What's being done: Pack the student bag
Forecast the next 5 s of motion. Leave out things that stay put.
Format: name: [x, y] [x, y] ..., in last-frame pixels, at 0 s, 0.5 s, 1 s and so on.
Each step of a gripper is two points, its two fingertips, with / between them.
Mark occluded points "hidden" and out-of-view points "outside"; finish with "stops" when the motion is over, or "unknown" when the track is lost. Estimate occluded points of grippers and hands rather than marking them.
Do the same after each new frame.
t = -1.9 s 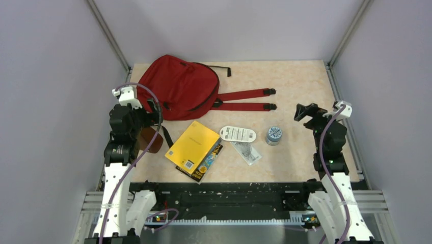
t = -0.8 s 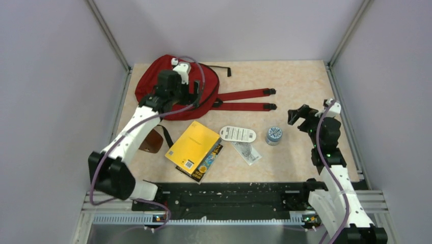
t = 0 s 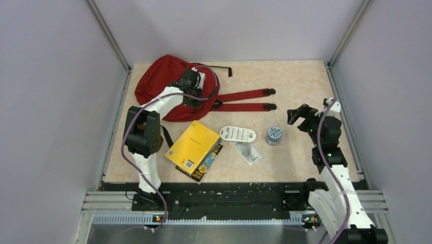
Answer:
red backpack: [178, 88] [178, 84] [170, 70] [188, 87] [202, 108] [205, 113] stops
robot's left gripper: [197, 107]/[197, 107] [186, 82]/[186, 82] [163, 50]/[163, 50] [195, 77]/[195, 77] [212, 119]/[222, 123] [188, 135]/[204, 134] [172, 143]/[184, 137] [170, 140]/[180, 134] [172, 138]/[180, 133] [173, 139]/[179, 134] [177, 134]/[177, 134]
robot's right gripper: [289, 110]/[306, 115] [287, 109]/[304, 113] [284, 108]/[300, 111] [281, 109]/[297, 112] [282, 108]/[298, 111] [243, 125]/[256, 119] [191, 133]/[201, 125] [187, 131]/[193, 125] [185, 132]/[189, 128] [186, 132]/[189, 130] [187, 129]/[187, 129]

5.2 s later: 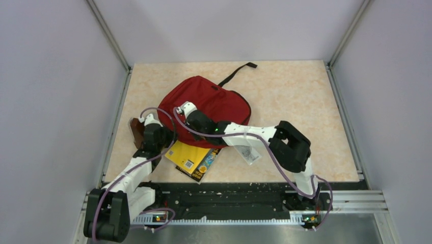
robot's left gripper: [176, 134]/[176, 134] [174, 133]/[174, 133] [173, 133]/[173, 133] [170, 130]/[179, 127] [202, 129]/[214, 134] [218, 135]/[228, 143] [225, 137]/[225, 137] [212, 137]/[212, 137] [198, 137]/[208, 141] [223, 123]/[234, 131] [227, 126]/[227, 126]
robot's right gripper: [192, 131]/[192, 131] [208, 136]/[208, 136] [224, 142]/[224, 142] [231, 138]/[231, 138] [232, 139]/[232, 139] [233, 138]/[233, 138] [235, 137]/[235, 137] [250, 125]/[250, 125] [245, 118]/[245, 118] stops

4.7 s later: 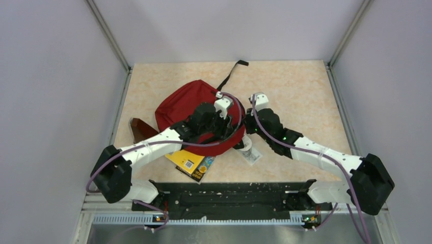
red backpack: [200, 118] [201, 120] [203, 121] [202, 121] [200, 120] [199, 115] [199, 108] [201, 108] stops
robot's left gripper: [225, 124]/[232, 128] [219, 123]/[219, 123] [200, 119]/[200, 119] [187, 105]/[187, 105] [187, 94]/[187, 94] [175, 84]/[175, 84] [162, 83]/[162, 83] [153, 83]/[169, 79] [176, 112]/[195, 112] [173, 142]/[191, 138] [169, 147]/[187, 143]
robot's right gripper: [243, 120]/[243, 120] [247, 116]/[247, 116] [230, 99]/[230, 99] [230, 99]/[239, 96] [235, 116]/[250, 111] [241, 112]/[241, 112] [249, 97]/[249, 97] [245, 93]/[260, 91] [242, 122]/[255, 120] [225, 149]/[238, 145] [220, 154]/[233, 150]

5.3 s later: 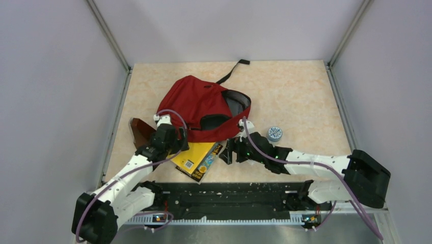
red backpack: [204, 110] [204, 110] [205, 110] [204, 110] [201, 108] [205, 109] [217, 113] [219, 113] [222, 111] [222, 104] [204, 107]
yellow book: [192, 147] [197, 147] [202, 148] [206, 148] [207, 150] [222, 153] [239, 151] [239, 150] [244, 148] [259, 140] [266, 124]
robot's left gripper: [168, 148]/[186, 144] [173, 147]/[190, 144] [187, 153]/[202, 153] [191, 156]/[204, 156] [186, 154]/[202, 154] [189, 116]/[206, 120] [205, 104]/[221, 110] [205, 101]/[220, 114] [210, 102]/[211, 102] [185, 84]/[185, 84] [187, 89]/[187, 89]
robot's right gripper: [220, 156]/[233, 151] [220, 158]/[233, 153] [218, 158]/[230, 155] [213, 164]/[224, 161] [211, 157]/[212, 157] [234, 166]/[234, 166] [254, 163]/[255, 163] [247, 162]/[248, 162] [250, 162]/[251, 162] [267, 157]/[268, 156] [275, 144]/[276, 144]

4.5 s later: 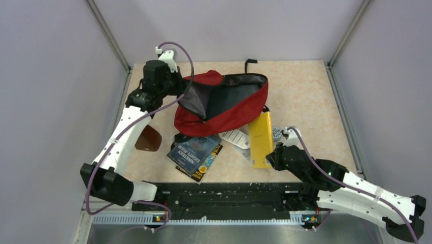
red backpack: [221, 103] [202, 107] [199, 110] [200, 111] [202, 114] stops
yellow book: [261, 140] [266, 123] [241, 99] [231, 101] [223, 113] [211, 115] [200, 112] [193, 113] stops
robot's left gripper: [186, 84]/[186, 84] [187, 89]/[187, 89] [194, 94]/[194, 94] [196, 95]/[196, 95] [198, 97]/[198, 97] [204, 100]/[204, 100] [205, 100]/[205, 100] [206, 100]/[206, 100] [197, 97]/[197, 98] [184, 98]/[184, 98] [162, 115]/[182, 114]
robot's right gripper: [268, 156]/[269, 156] [274, 142]/[275, 142] [246, 116]/[247, 116] [235, 106]/[236, 106] [231, 133]/[231, 133] [217, 129]/[218, 129] [202, 127]/[203, 128] [193, 119]/[196, 120] [205, 119]/[217, 118] [219, 133]/[233, 129] [216, 157]/[229, 151]

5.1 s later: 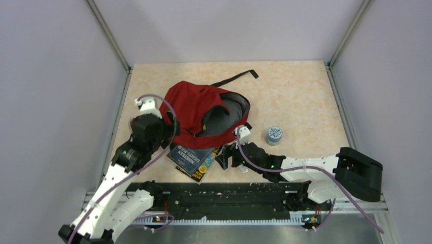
dark blue Nineteen Eighty-Four book: [194, 149] [194, 149] [194, 149] [194, 146] [181, 148] [178, 151] [198, 157] [208, 163] [247, 124] [265, 115] [277, 113]
robot's left gripper: [159, 127]/[178, 123] [171, 161]/[184, 150] [173, 162]/[181, 149] [175, 152]/[176, 150] [162, 149]/[163, 148] [151, 142]/[153, 142] [185, 144]/[187, 146] [194, 148]/[195, 149] [191, 114]/[203, 124] [215, 116]/[228, 125] [222, 122]/[235, 134]
robot's right gripper: [216, 157]/[229, 151] [213, 154]/[226, 147] [213, 154]/[226, 147] [213, 155]/[227, 148] [216, 153]/[230, 146] [208, 154]/[219, 137] [200, 159]/[204, 135] [206, 161]/[206, 159] [241, 122]/[242, 121] [276, 106]/[278, 107] [280, 107]/[282, 108]

